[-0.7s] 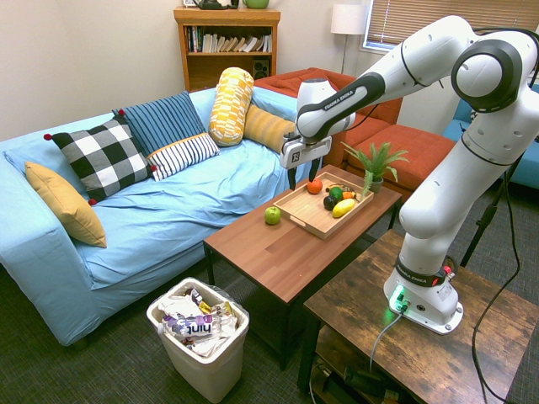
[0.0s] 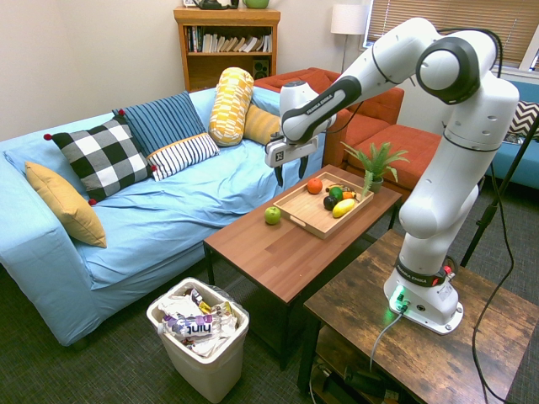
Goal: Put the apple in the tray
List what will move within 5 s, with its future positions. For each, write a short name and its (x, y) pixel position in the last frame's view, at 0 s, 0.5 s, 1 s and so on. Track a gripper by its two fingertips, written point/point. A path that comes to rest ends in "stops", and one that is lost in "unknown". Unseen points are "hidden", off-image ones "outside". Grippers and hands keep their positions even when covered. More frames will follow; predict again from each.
green apple: (272, 215) (272, 215) (272, 215) (272, 215) (272, 215) (272, 215) (272, 205) (283, 186) (307, 184) (316, 196) (319, 205)
robot gripper: (281, 186)/(301, 178) (275, 196)/(293, 189) (268, 206)/(286, 199) (265, 215)/(283, 208) (264, 220)/(283, 212) (264, 220)/(281, 213) (266, 209)/(281, 203) (277, 191)/(292, 185) (300, 188)/(315, 184) (309, 201)/(324, 196) (311, 210)/(327, 205)

